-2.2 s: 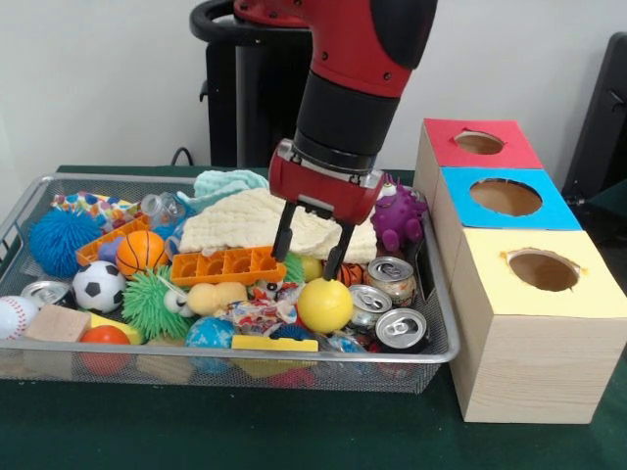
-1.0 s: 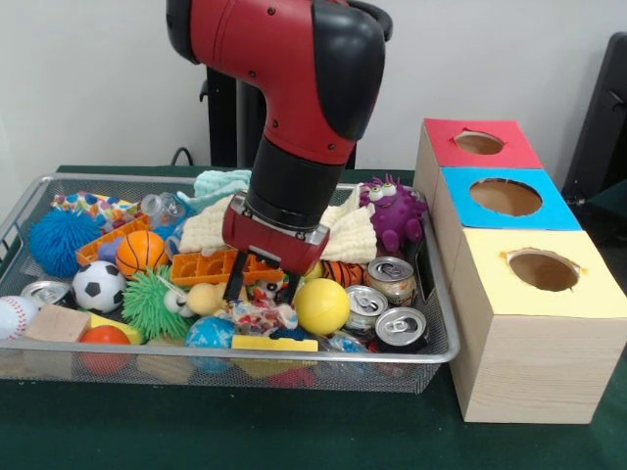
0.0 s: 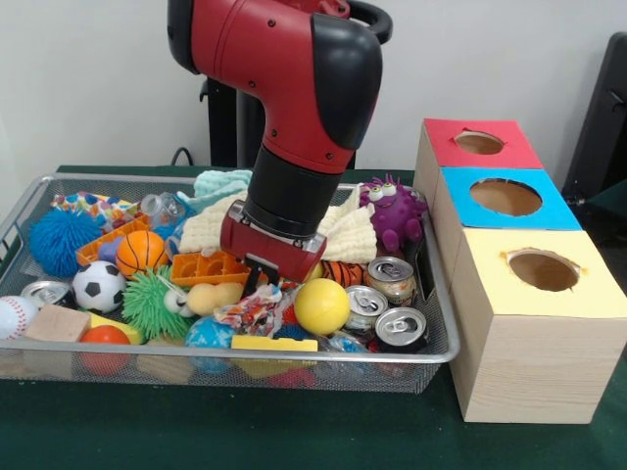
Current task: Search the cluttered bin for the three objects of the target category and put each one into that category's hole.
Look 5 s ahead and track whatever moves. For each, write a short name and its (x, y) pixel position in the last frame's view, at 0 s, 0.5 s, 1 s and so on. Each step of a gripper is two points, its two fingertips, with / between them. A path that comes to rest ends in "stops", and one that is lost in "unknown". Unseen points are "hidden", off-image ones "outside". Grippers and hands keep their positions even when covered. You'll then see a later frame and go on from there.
crumpled polka-dot paper: (257, 310) (255, 312) (264, 298) (304, 258) (331, 218) (376, 179) (466, 138) (526, 136) (552, 153) (559, 172) (564, 185)
gripper: (243, 316)/(243, 316) (242, 318)/(242, 318) (248, 304)/(248, 304) (292, 253)/(292, 253) (301, 217)/(301, 217) (353, 168)/(353, 168) (450, 121)/(450, 121) (510, 119)/(510, 119) (534, 139)/(534, 139) (544, 165)/(544, 165) (559, 180)/(559, 180)

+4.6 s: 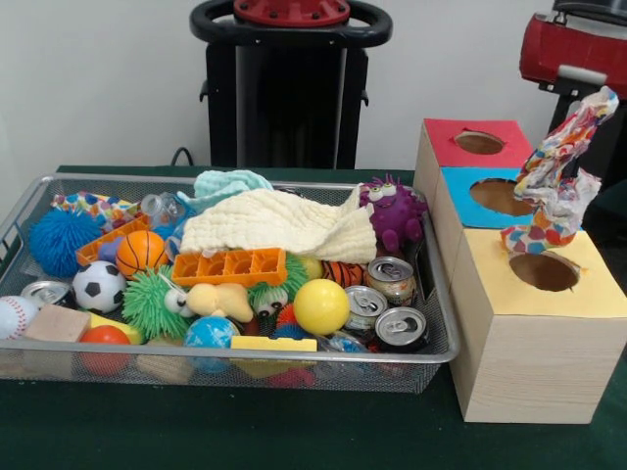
crumpled polka-dot paper: (559, 176) (565, 187) (569, 196) (570, 202) (564, 206) (552, 211) (542, 214) (530, 224) (543, 232) (543, 245) (544, 253)
gripper: (545, 168)/(545, 168) (560, 182)/(560, 182) (557, 193)/(557, 193) (564, 198)/(564, 198) (547, 200)/(547, 200) (532, 203)/(532, 203) (519, 205)/(519, 205) (504, 217)/(504, 217) (521, 231)/(521, 231) (528, 247)/(528, 247) (519, 266)/(519, 266)

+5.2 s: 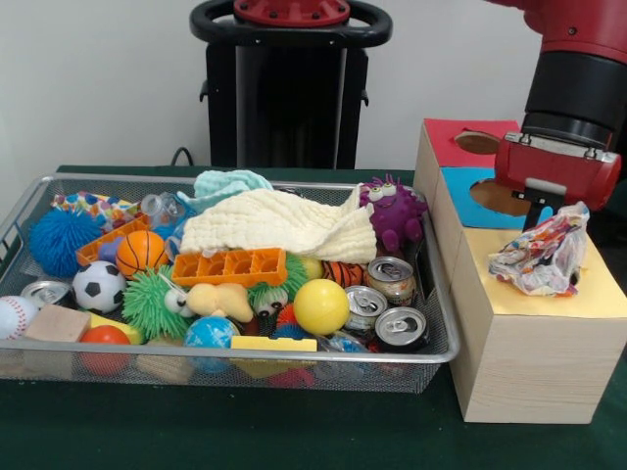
crumpled polka-dot paper: (545, 255) (545, 255) (548, 259) (551, 262) (552, 264) (552, 266) (554, 269) (554, 272) (552, 274) (551, 273) (549, 268)
gripper: (520, 266)/(520, 266) (520, 267)/(520, 267) (521, 270)/(521, 270) (518, 277)/(518, 277) (519, 282)/(519, 282) (520, 286)/(520, 286) (525, 294)/(525, 294) (528, 290)/(528, 290) (523, 287)/(523, 287) (520, 283)/(520, 283) (529, 270)/(529, 270)

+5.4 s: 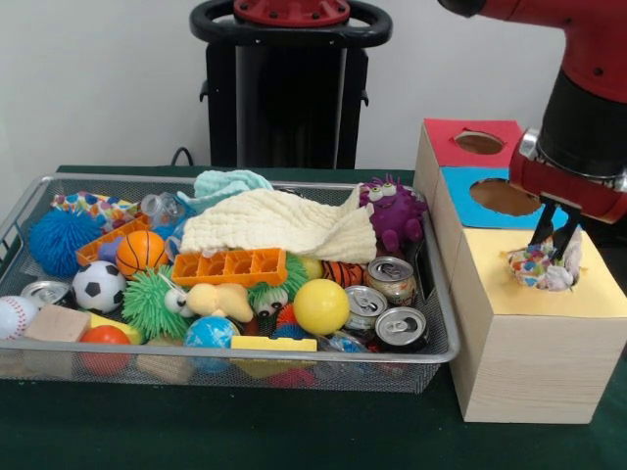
gripper: (534, 253)/(534, 253) (551, 243)/(551, 243) (557, 259)/(557, 259) (549, 267)/(549, 267) (556, 274)/(521, 262) (556, 274)/(521, 262) (555, 274)/(521, 262) (573, 243)/(531, 230) (602, 191)/(557, 179) (590, 176)/(589, 176) (584, 178)/(584, 178)

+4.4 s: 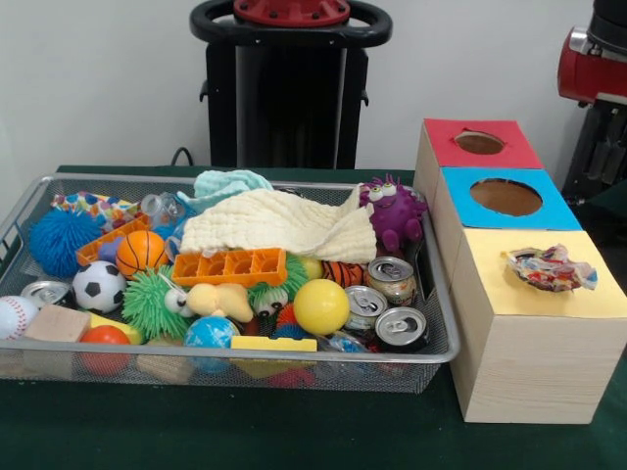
gripper: (592, 176)/(588, 175) (583, 177)/(583, 177) (595, 190)/(595, 190) (598, 213)/(598, 213) (575, 236)/(575, 236) (546, 263)/(546, 263) (541, 282)/(541, 282) (528, 283)/(528, 283) (528, 283)/(528, 283) (528, 279)/(528, 279) (507, 269)/(507, 269)

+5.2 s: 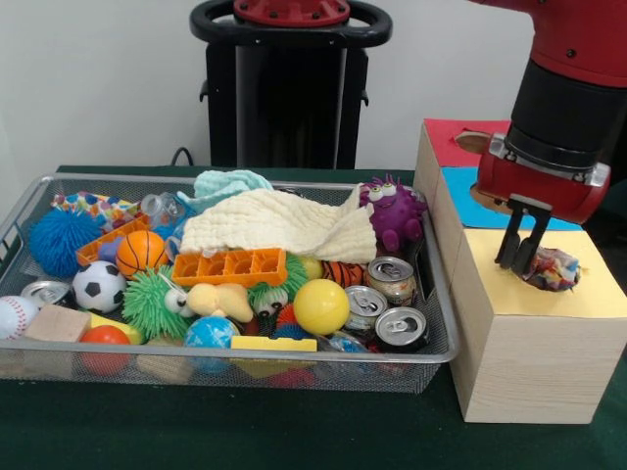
crumpled polka-dot paper: (549, 269) (554, 265) (565, 266) (562, 268) (556, 271) (553, 272) (555, 273) stops
gripper: (502, 266)/(502, 266) (502, 259)/(502, 259) (553, 251)/(553, 251) (580, 256)/(580, 256) (554, 275)/(554, 275) (513, 276)/(513, 276) (503, 286)/(503, 286) (497, 302)/(497, 302) (515, 310)/(515, 310) (522, 308)/(522, 308) (523, 309)/(523, 309)

